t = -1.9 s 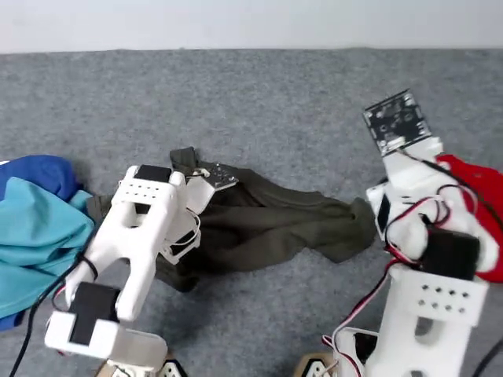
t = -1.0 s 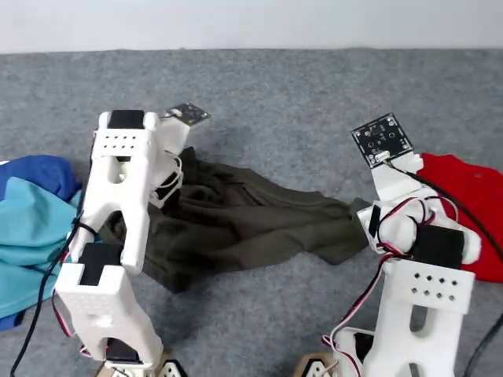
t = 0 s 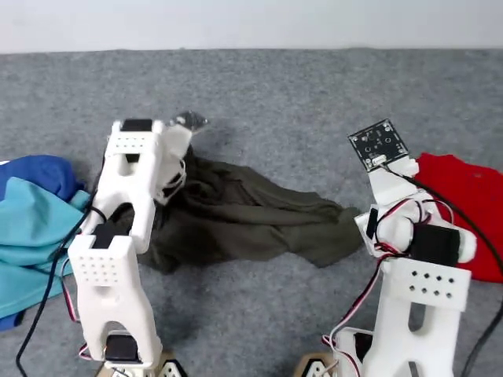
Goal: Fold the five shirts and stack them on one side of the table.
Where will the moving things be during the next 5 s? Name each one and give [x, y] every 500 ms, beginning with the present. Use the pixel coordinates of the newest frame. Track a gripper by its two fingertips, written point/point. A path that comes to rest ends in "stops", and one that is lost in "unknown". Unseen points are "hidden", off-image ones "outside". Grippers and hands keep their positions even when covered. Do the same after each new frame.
dark olive T-shirt: [229, 214] [236, 194] [238, 188] [237, 184] [237, 184] [237, 184] [237, 184] [237, 184] [237, 184] [237, 167] [228, 134]
left gripper: [160, 198]/[154, 193] [171, 137]/[166, 132] [181, 133]/[171, 128] [182, 145]/[159, 136] [176, 180]/[154, 166] [162, 206]/[139, 192] [141, 218]/[117, 206] [130, 218]/[106, 209] [130, 218]/[106, 209] [127, 210]/[103, 201] [112, 195]/[86, 185]
right gripper: [376, 243]/[395, 235] [376, 243]/[395, 235] [376, 243]/[395, 235] [376, 243]/[395, 235] [372, 244]/[391, 235] [352, 245]/[372, 237] [334, 242]/[354, 233] [327, 239]/[343, 232] [330, 237]/[336, 234] [344, 174]/[351, 170] [303, 90]/[310, 86]

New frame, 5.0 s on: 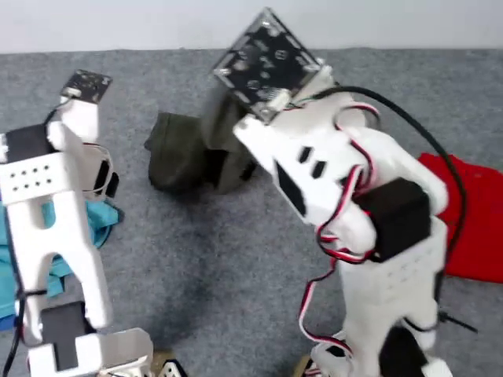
dark olive T-shirt: [228, 134] [230, 134] [231, 134] [232, 134] [238, 148] [250, 171] [255, 187] [253, 192] [250, 197] stops
left gripper: [112, 195]/[86, 185] [145, 201]/[115, 186] [179, 208]/[143, 187] [193, 207]/[163, 191] [181, 203]/[162, 194] [161, 202]/[150, 195] [151, 202]/[142, 196] [155, 205]/[140, 195] [159, 207]/[138, 194] [159, 205]/[137, 191] [150, 193]/[135, 184]
right gripper: [303, 90]/[310, 86] [285, 57]/[292, 53] [267, 24]/[274, 20] [259, 11]/[267, 6] [282, 26]/[290, 22] [319, 52]/[327, 47] [340, 73]/[348, 69] [335, 89]/[342, 85] [330, 105]/[337, 101] [326, 115]/[332, 111] [325, 116]/[331, 112]

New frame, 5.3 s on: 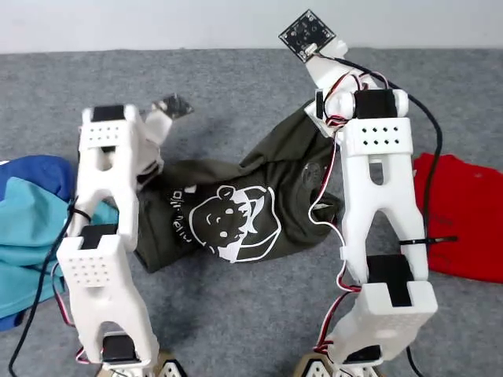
dark olive T-shirt: [245, 198] [233, 153] [233, 85] [249, 98] [237, 147] [228, 176] [221, 169] [216, 167] [217, 188] [218, 202] [218, 210]
left gripper: [141, 184]/[135, 179] [105, 88]/[98, 85] [46, 7]/[39, 5] [12, 12]/[4, 12] [21, 27]/[13, 26] [71, 62]/[64, 59] [98, 57]/[91, 53] [98, 58]/[91, 55] [105, 108]/[98, 105] [98, 138]/[91, 134] [98, 167]/[87, 160]
right gripper: [325, 116]/[331, 112] [353, 52]/[360, 49] [414, 3]/[424, 2] [462, 14]/[474, 13] [448, 24]/[458, 21] [384, 50]/[393, 46] [342, 44]/[350, 41] [322, 35]/[329, 31] [318, 103]/[325, 99] [309, 150]/[316, 146] [301, 210]/[309, 206]

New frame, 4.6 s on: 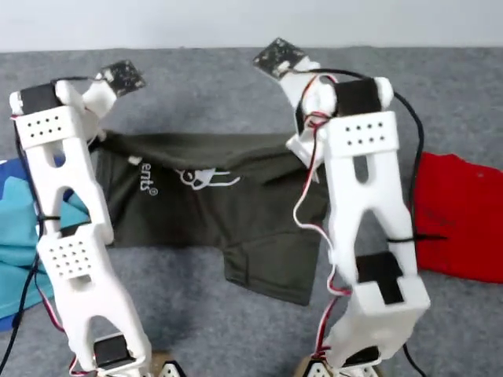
left gripper: [96, 143]/[89, 138] [98, 173]/[86, 165] [98, 174]/[83, 166] [93, 179]/[75, 168] [88, 184]/[67, 170] [120, 175]/[99, 164] [128, 173]/[111, 165] [127, 174]/[115, 167] [121, 173]/[114, 169] [110, 157]/[95, 152] [119, 183]/[99, 176]
right gripper: [307, 157]/[314, 153] [300, 223]/[307, 219] [286, 265]/[295, 261] [291, 249]/[304, 242] [296, 233]/[314, 224] [292, 198]/[311, 189] [294, 183]/[309, 176] [297, 175]/[307, 170] [304, 167]/[311, 164] [301, 157]/[315, 151] [295, 153]/[314, 145]

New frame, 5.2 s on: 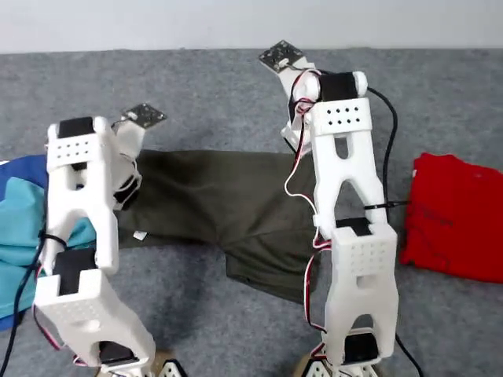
dark olive T-shirt: [218, 212] [219, 212] [219, 212] [219, 212] [219, 212] [219, 212] [218, 209] [213, 201] stops
left gripper: [126, 207]/[105, 198] [125, 232]/[105, 221] [150, 236]/[129, 223] [221, 260]/[207, 241] [268, 285]/[261, 265] [272, 287]/[268, 276] [271, 275]/[268, 268] [257, 251]/[253, 246] [245, 227]/[240, 221] [244, 221]/[237, 213] [245, 220]/[236, 210]
right gripper: [296, 154]/[314, 145] [302, 152]/[321, 142] [322, 154]/[342, 145] [380, 196]/[402, 189] [421, 235]/[443, 235] [429, 240]/[452, 240] [432, 242]/[456, 242] stops

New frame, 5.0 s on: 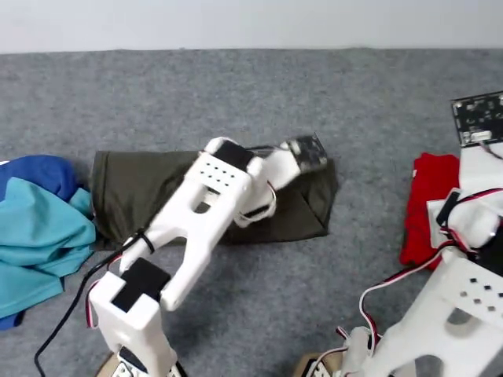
dark olive T-shirt: [211, 198] [211, 197] [211, 197] [211, 197] [211, 197] [211, 197] [211, 197] [222, 196] [246, 195] [264, 196] [266, 196]
left gripper: [245, 220]/[236, 210] [242, 212]/[227, 200] [222, 201]/[203, 189] [179, 188]/[159, 179] [146, 194]/[126, 185] [120, 197]/[101, 189] [118, 191]/[108, 186] [150, 180]/[144, 176] [219, 180]/[213, 175] [278, 193]/[272, 188] [292, 196]/[286, 191]

